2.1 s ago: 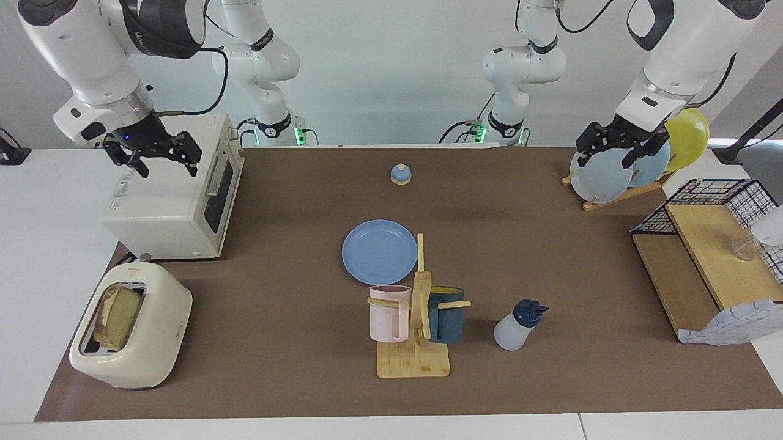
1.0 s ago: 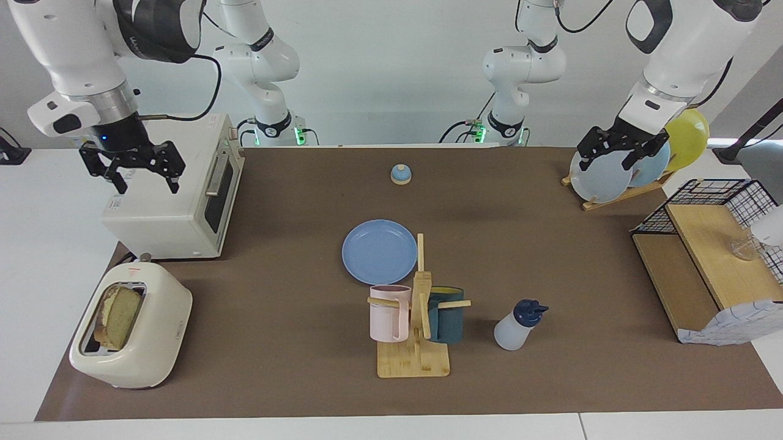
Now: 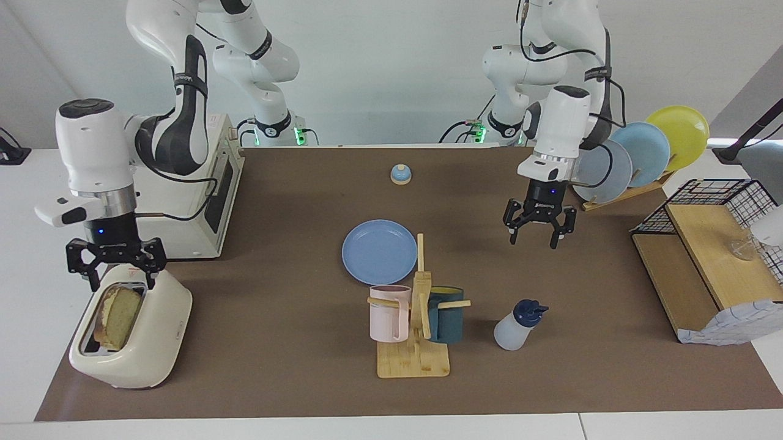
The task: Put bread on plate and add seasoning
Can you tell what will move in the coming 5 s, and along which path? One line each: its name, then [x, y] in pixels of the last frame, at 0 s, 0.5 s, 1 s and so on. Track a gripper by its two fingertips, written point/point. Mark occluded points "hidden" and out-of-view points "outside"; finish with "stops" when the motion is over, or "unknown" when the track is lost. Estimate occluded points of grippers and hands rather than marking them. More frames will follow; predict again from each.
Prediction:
slice of bread: [117, 319] [117, 320] [120, 301] [149, 267] [236, 245] [348, 230] [393, 230] [397, 234] [387, 238] [377, 241] [371, 243]
seasoning bottle with blue cap: [517, 326] [517, 326] [517, 326] [517, 326] [517, 326] [517, 326] [517, 326] [519, 323] [527, 310] [535, 297] [536, 261]
robot's left gripper: [516, 244]/[553, 248] [483, 276]/[516, 279] [490, 296]/[525, 296] [493, 316]/[529, 315] [497, 325]/[533, 324] [499, 330]/[535, 329] [498, 332]/[535, 331] [502, 335]/[531, 334] [512, 337]/[534, 336] [530, 319]/[550, 319] [525, 265]/[546, 272]
robot's right gripper: [97, 290]/[149, 288] [96, 299]/[129, 299] [106, 295]/[112, 294] [121, 244]/[125, 244] [238, 220]/[241, 219] [345, 213]/[348, 212] [387, 216]/[390, 215] [393, 221]/[395, 220] [384, 226]/[387, 225] [360, 232]/[363, 231] [349, 236]/[353, 235]

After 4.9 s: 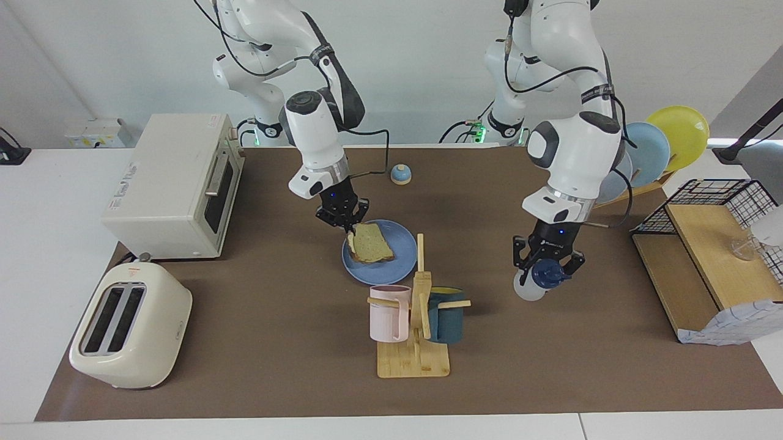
seasoning bottle with blue cap: [538, 280] [523, 209] [490, 171] [479, 163] [473, 159] stops
robot's left gripper: [525, 282]/[545, 288] [520, 205]/[537, 218] [484, 170]/[494, 184] [473, 160]/[479, 173] stops
robot's right gripper: [351, 236]/[353, 235] [339, 238]/[357, 235] [327, 233]/[362, 226] [367, 183]/[402, 170] [415, 143]/[439, 133] [437, 133]/[454, 125] [439, 137]/[452, 131] [439, 138]/[450, 133] [443, 136]/[447, 134] [445, 136]/[446, 135] [438, 142]/[440, 141]

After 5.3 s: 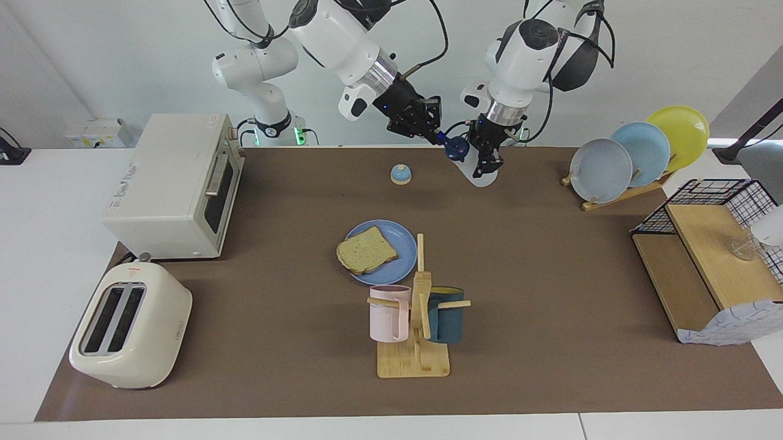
seasoning bottle with blue cap: [472, 163] [471, 174] [470, 185] [469, 195] [446, 204] [441, 213] [440, 227] [436, 235] [434, 240] [435, 247] [427, 244]
robot's left gripper: [471, 164]/[477, 177] [471, 164]/[478, 177] [483, 172]/[491, 184] [473, 195]/[481, 207] [456, 201]/[461, 212] [450, 212]/[454, 222] [456, 228]/[458, 237] [454, 232]/[454, 240] [444, 241]/[439, 248] [450, 247]/[445, 255] [440, 242]/[434, 249]
robot's right gripper: [437, 142]/[442, 140] [402, 156]/[435, 145] [309, 180]/[348, 171] [218, 161]/[261, 160] [194, 179]/[238, 179] [190, 166]/[234, 165] [184, 171]/[229, 168] stops

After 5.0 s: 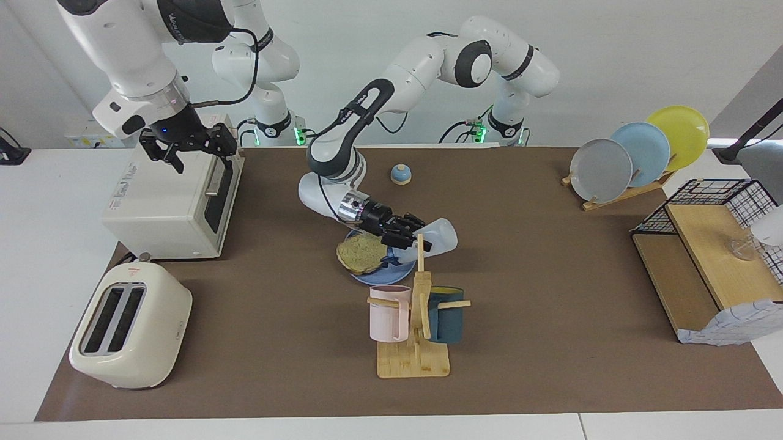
seasoning bottle with blue cap: [425, 242] [443, 257] [434, 252] [441, 233] [479, 222] [507, 246] [519, 271] [523, 286] [508, 301] [508, 306] [505, 307]
robot's left gripper: [439, 241]/[433, 249] [469, 259]/[465, 268] [438, 245]/[432, 253] [454, 233]/[454, 239] [486, 217]/[496, 223] [504, 246]/[524, 251] [504, 279]/[526, 282] [512, 291]/[533, 293] [498, 308]/[517, 311] [499, 314]/[518, 317] [497, 315]/[513, 317]

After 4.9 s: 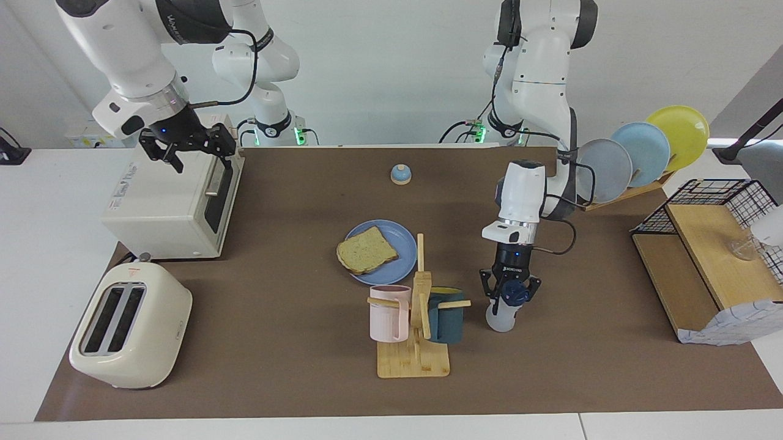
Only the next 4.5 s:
robot's left gripper: [497, 315]/[513, 317] [490, 312]/[521, 316] [487, 309]/[524, 314] [481, 307]/[518, 312] [474, 299]/[510, 305] [474, 253]/[510, 259] [511, 176]/[551, 181] [574, 160]/[617, 167] [598, 156]/[642, 162] [591, 166]/[631, 167]

